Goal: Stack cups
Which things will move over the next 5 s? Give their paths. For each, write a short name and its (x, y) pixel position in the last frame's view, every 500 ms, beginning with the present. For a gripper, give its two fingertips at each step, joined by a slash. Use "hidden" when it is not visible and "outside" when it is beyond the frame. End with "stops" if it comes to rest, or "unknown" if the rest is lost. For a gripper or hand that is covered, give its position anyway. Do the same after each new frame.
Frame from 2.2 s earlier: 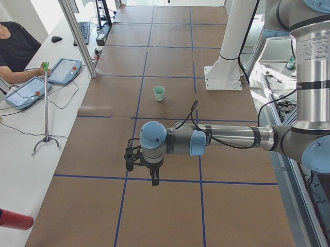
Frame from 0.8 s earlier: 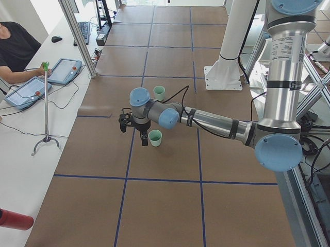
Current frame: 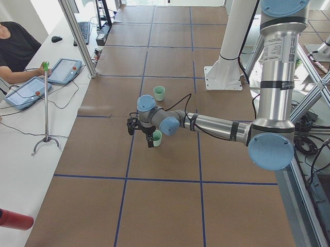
light green cup: (155, 138) (155, 138) (155, 138) (155, 138) (156, 136) (161, 130) (148, 111) (143, 90) (147, 79) (151, 80) (154, 83)
robot's left gripper: (151, 146)/(149, 133) (154, 147)/(152, 134) (156, 148)/(155, 135) (158, 151)/(157, 138) (158, 147)/(158, 141) (162, 137)/(162, 136) (150, 120)/(150, 120) (143, 92)/(143, 92) (152, 81)/(152, 80) (156, 84)/(156, 83) (157, 87)/(157, 87)

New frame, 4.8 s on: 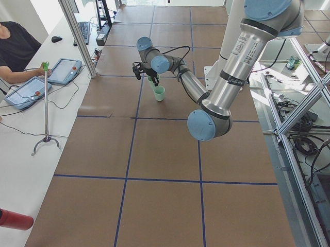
light green cup: (153, 82) (155, 85) (157, 88) (158, 89) stops
robot's left gripper: (157, 86)/(156, 86) (158, 89)/(158, 88) (160, 89)/(160, 89) (160, 90)/(160, 89) (160, 89)/(160, 88) (162, 91)/(158, 83) (157, 86)/(153, 76) (143, 87)/(140, 75) (135, 105)/(135, 92) (141, 142)/(142, 127) (160, 179)/(161, 160)

